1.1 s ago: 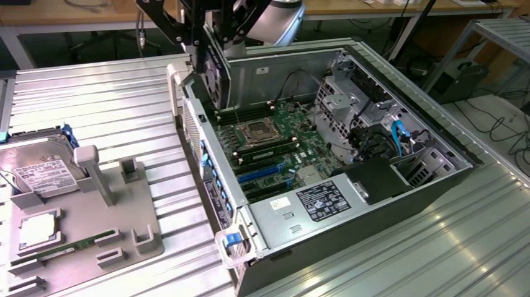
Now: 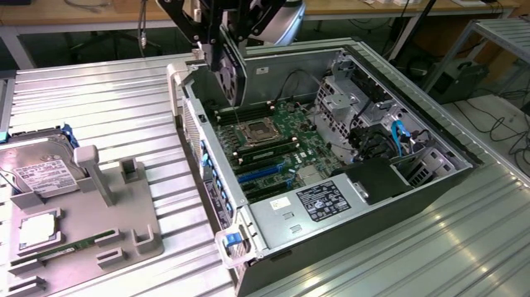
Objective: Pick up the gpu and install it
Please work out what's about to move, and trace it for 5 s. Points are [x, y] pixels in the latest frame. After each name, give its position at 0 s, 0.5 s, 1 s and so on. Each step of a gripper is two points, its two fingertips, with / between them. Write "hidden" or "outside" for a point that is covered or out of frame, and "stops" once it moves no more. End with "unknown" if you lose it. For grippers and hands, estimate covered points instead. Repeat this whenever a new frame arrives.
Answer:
graphics card with black fan: [229, 64] [236, 63] [242, 62] [248, 62] [255, 61] [260, 61] [265, 60] [271, 59] [276, 59] [282, 58] [288, 58]
gripper: [229, 64]/[214, 67] [235, 63]/[221, 66] [240, 63]/[226, 65] [246, 62]/[232, 64] [252, 61]/[239, 63] [258, 60]/[245, 62] [265, 59]/[252, 62] [269, 59]/[257, 61] [273, 58]/[261, 60] [278, 58]/[266, 60] [284, 57]/[272, 59]

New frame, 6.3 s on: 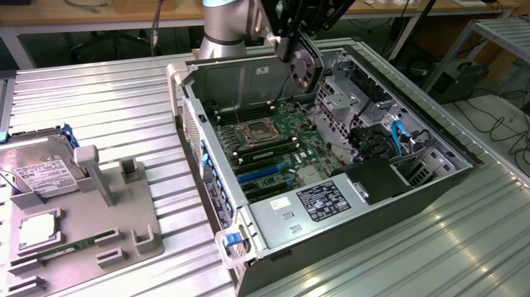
graphics card with black fan: [301, 56] [303, 56] [306, 55] [308, 55] [310, 54] [312, 54] [313, 54] [316, 54] [319, 54] [321, 54] [324, 54]
gripper: [295, 56]/[284, 58] [298, 55]/[287, 57] [301, 55]/[290, 57] [303, 55]/[292, 57] [306, 55]/[295, 57] [308, 55]/[297, 57] [309, 55]/[298, 56] [312, 54]/[301, 56] [316, 54]/[305, 56] [319, 54]/[308, 56] [324, 58]/[314, 60]

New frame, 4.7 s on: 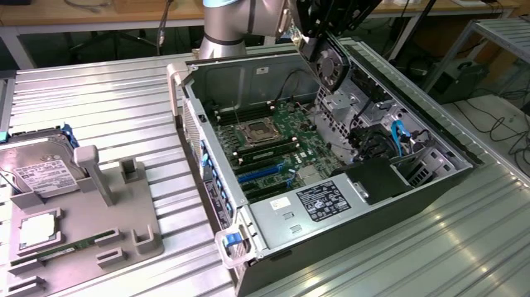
graphics card with black fan: [322, 54] [326, 55] [329, 55] [332, 55] stops
gripper: [321, 55]/[310, 57] [325, 59]/[314, 61] [328, 60]/[317, 62] [333, 60]/[323, 62] stops

